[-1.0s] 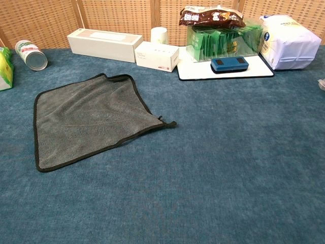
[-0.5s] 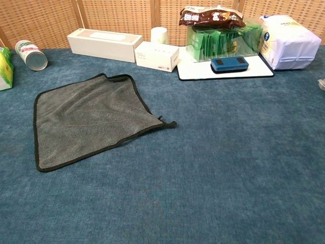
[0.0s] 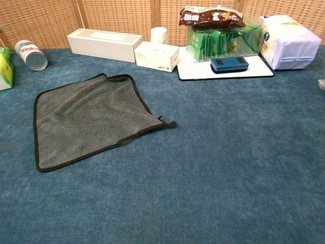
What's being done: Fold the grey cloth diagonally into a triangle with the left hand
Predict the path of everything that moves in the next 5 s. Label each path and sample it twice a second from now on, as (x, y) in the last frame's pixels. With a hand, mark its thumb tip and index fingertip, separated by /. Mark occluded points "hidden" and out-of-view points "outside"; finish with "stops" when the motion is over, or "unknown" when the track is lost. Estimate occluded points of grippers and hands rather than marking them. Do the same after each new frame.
grey and blue cloth: (90, 119) (90, 119) (90, 119) (90, 119) (90, 119) (90, 119) (90, 118) (90, 117) (89, 117) (85, 123) (83, 126)
left robot hand: outside (55, 74)/(72, 43) (90, 79)/(107, 54) (111, 86)/(125, 66) (115, 79)/(122, 72) (119, 77)/(121, 74) (117, 74)/(118, 72) (113, 72)/(115, 69) (108, 73)/(110, 69) (75, 84)/(77, 81) (65, 104)/(68, 101)

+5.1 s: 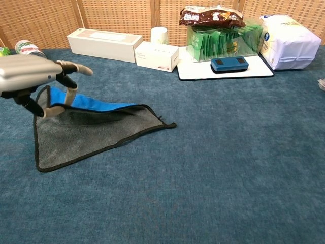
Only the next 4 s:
grey and blue cloth: (83, 127) (81, 127) (79, 129) (77, 130) (77, 131) stops
left robot hand: (64, 109)/(67, 105) (54, 125)/(58, 122) (42, 137)/(46, 135) (38, 146)/(42, 144) (34, 151)/(38, 148) (32, 153)/(47, 140) (29, 154)/(73, 112) (3, 115)/(33, 66) outside

